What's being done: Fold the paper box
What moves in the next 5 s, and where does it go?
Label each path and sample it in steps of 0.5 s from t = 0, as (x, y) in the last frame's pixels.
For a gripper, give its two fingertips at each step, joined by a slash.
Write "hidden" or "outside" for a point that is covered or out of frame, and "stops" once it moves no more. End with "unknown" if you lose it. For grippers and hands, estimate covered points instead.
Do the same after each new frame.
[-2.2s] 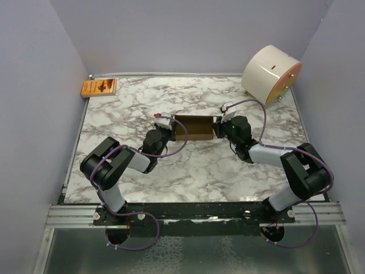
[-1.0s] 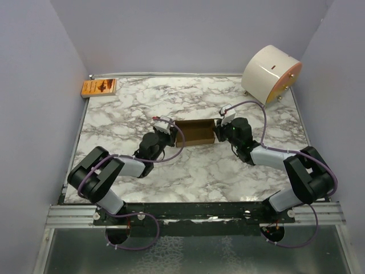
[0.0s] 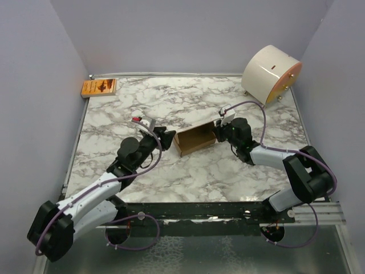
brown cardboard box: (195, 139) (195, 139) (195, 139) (196, 140) (197, 140) (196, 141) (196, 143) (196, 143) (196, 143) (197, 143) (202, 143)
robot's left gripper: (168, 127)/(175, 131) (180, 110)/(183, 111) (190, 126)/(192, 127) (191, 131)/(193, 131) (191, 131)/(192, 132) (191, 135)/(193, 136) (190, 135)/(193, 135) (172, 138)/(172, 138) (175, 160)/(175, 160) (178, 149)/(178, 149) (182, 144)/(182, 144)
robot's right gripper: (213, 128)/(214, 128) (212, 129)/(214, 128) (211, 131)/(213, 129) (216, 130)/(225, 123) (223, 135)/(229, 121) (215, 128)/(216, 123) (206, 140)/(206, 137) (205, 138)/(205, 134) (205, 138)/(205, 134) (204, 139)/(205, 135) (203, 141)/(203, 137)

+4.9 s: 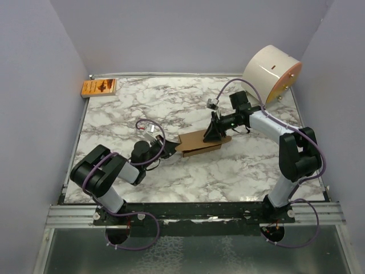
robot's left gripper: (182, 144)/(182, 144) (184, 146)/(184, 146) (185, 146)/(185, 146) (179, 154)/(179, 154) (172, 140)/(173, 140) (187, 146)/(188, 146) (181, 141)/(185, 141) (168, 145)/(178, 144) (170, 150)/(181, 148) (175, 150)/(185, 146) (179, 150)/(188, 145)
robot's right gripper: (203, 140)/(203, 137) (203, 141)/(203, 137) (207, 137)/(208, 131) (208, 142)/(209, 139) (209, 145)/(209, 142) (208, 145)/(209, 141) (218, 140)/(221, 134) (219, 139)/(223, 135) (221, 140)/(223, 139) stops

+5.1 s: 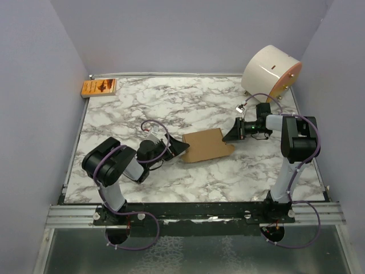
brown cardboard box: (206, 146) (206, 146) (208, 145) (210, 145) (211, 145) (208, 140) (204, 132) (204, 131) stops
robot's left gripper: (180, 150)/(189, 145) (185, 148)/(193, 142) (187, 148)/(194, 143) (189, 146)/(194, 143) (190, 146)/(194, 143) (188, 145)/(191, 141) (184, 139)/(185, 132) (184, 139)/(185, 132) (185, 140)/(185, 133) (185, 139)/(185, 132) (180, 144)/(180, 131)
robot's right gripper: (223, 140)/(224, 139) (223, 140)/(224, 140) (224, 139)/(225, 139) (224, 139)/(226, 139) (228, 134)/(232, 131) (230, 134)/(233, 119) (212, 155)/(209, 133) (206, 147)/(205, 127) (204, 141)/(203, 126) (204, 136)/(204, 127) (204, 136)/(204, 127)

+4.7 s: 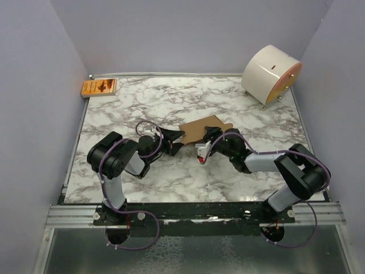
brown cardboard box: (204, 130) (204, 128) (198, 119) (199, 115) (208, 122) (211, 137) (209, 142) (211, 142) (212, 143) (212, 143) (207, 148)
robot's left gripper: (183, 142)/(183, 131) (171, 142)/(172, 131) (154, 133)/(163, 127) (152, 133)/(164, 130) (156, 134)/(168, 132) (163, 138)/(173, 136) (175, 140)/(185, 137) (176, 142)/(187, 140) (173, 141)/(184, 139) (183, 134)/(189, 133) (187, 134)/(192, 133)
robot's right gripper: (204, 136)/(204, 127) (204, 134)/(205, 125) (202, 124)/(204, 114) (205, 119)/(208, 109) (209, 126)/(211, 121) (211, 139)/(212, 139) (210, 140)/(214, 141) (217, 139)/(226, 134) (222, 131)/(228, 118) (223, 138)/(223, 137) (214, 153)/(214, 152)

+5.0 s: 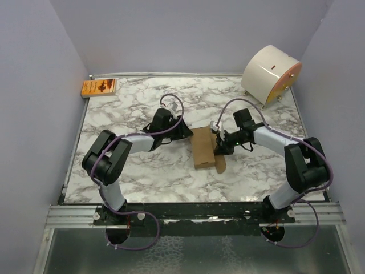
brown cardboard box: (207, 148) (198, 152) (198, 152) (198, 152) (197, 151) stops
robot's left gripper: (187, 134)/(192, 133) (187, 133)/(193, 133) (177, 126)/(187, 127) (180, 139)/(189, 140) (181, 148)/(190, 149) (173, 134)/(187, 138) (173, 125)/(187, 127) (178, 126)/(190, 127) (180, 128)/(192, 130) stops
robot's right gripper: (214, 154)/(214, 152) (204, 165)/(204, 162) (213, 153)/(213, 149) (206, 163)/(206, 162) (202, 168)/(202, 168) (214, 149)/(215, 145) (214, 130)/(218, 123) (212, 134)/(215, 129) (212, 134)/(214, 132) (212, 134)/(213, 133) (214, 137)/(214, 137)

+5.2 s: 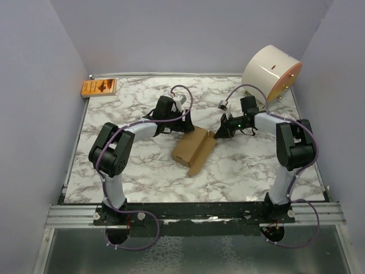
brown cardboard box: (194, 149) (193, 153) (192, 152) (188, 150) (186, 149) (185, 149) (185, 149) (184, 149) (184, 149) (185, 150) (186, 151)
robot's right gripper: (214, 137)/(214, 137) (213, 140)/(214, 140) (212, 140)/(212, 139) (209, 140)/(209, 139) (207, 139)/(208, 138) (206, 139)/(207, 138) (207, 139)/(207, 138) (205, 141)/(206, 140) stops

